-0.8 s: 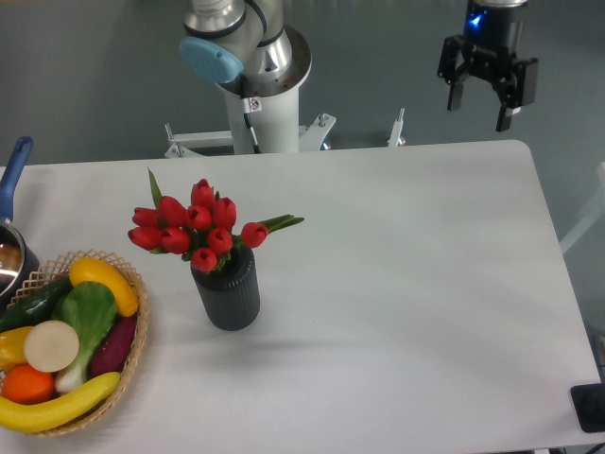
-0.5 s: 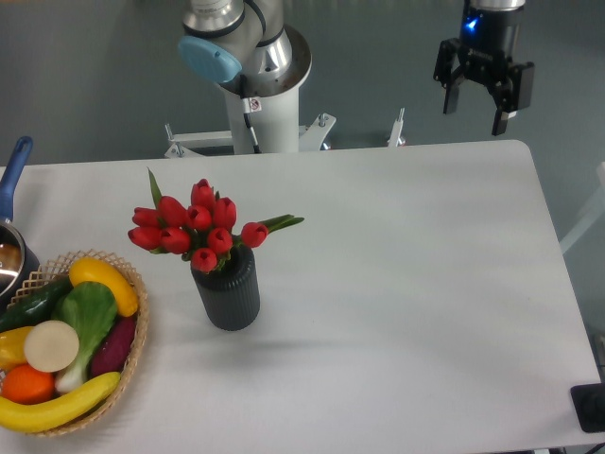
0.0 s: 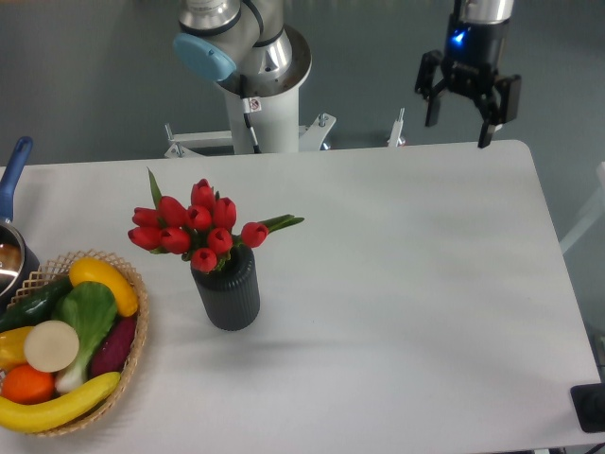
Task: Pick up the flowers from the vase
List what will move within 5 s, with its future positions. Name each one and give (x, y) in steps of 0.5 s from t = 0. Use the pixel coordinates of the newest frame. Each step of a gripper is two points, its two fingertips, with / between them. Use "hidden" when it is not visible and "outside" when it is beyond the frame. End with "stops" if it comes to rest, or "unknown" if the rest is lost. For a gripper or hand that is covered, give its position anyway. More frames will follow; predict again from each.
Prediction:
red tulip bouquet: (202, 233) (202, 233) (202, 233) (202, 233) (202, 233) (202, 233) (202, 233) (201, 232) (199, 231) (202, 231) (200, 218)
gripper: (480, 143)/(431, 124) (442, 188)/(388, 171) (363, 235)/(315, 207) (292, 264)/(254, 228) (261, 259)/(226, 220) (248, 255)/(213, 216) (233, 267)/(201, 226) (219, 269)/(195, 235) (214, 266)/(198, 243) (219, 265)/(203, 244) (215, 254)/(197, 232)

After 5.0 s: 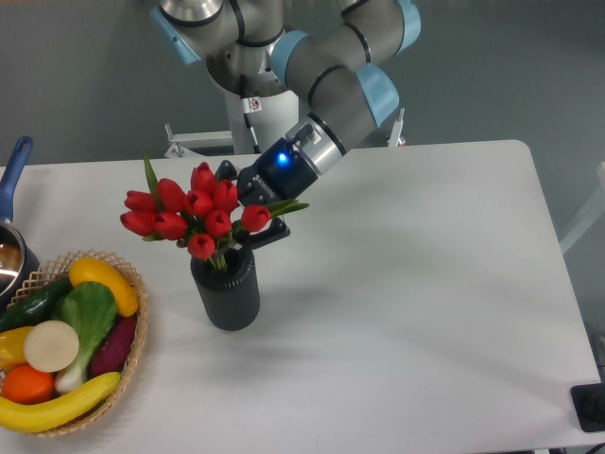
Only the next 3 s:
red tulip bouquet: (200, 218) (194, 192) (187, 167) (192, 138) (265, 116) (376, 122) (417, 133)
gripper: (215, 254)/(197, 232) (213, 238)/(192, 215) (202, 210)/(178, 185) (195, 185)/(168, 159) (277, 168)/(244, 144) (404, 172)/(367, 155) unknown

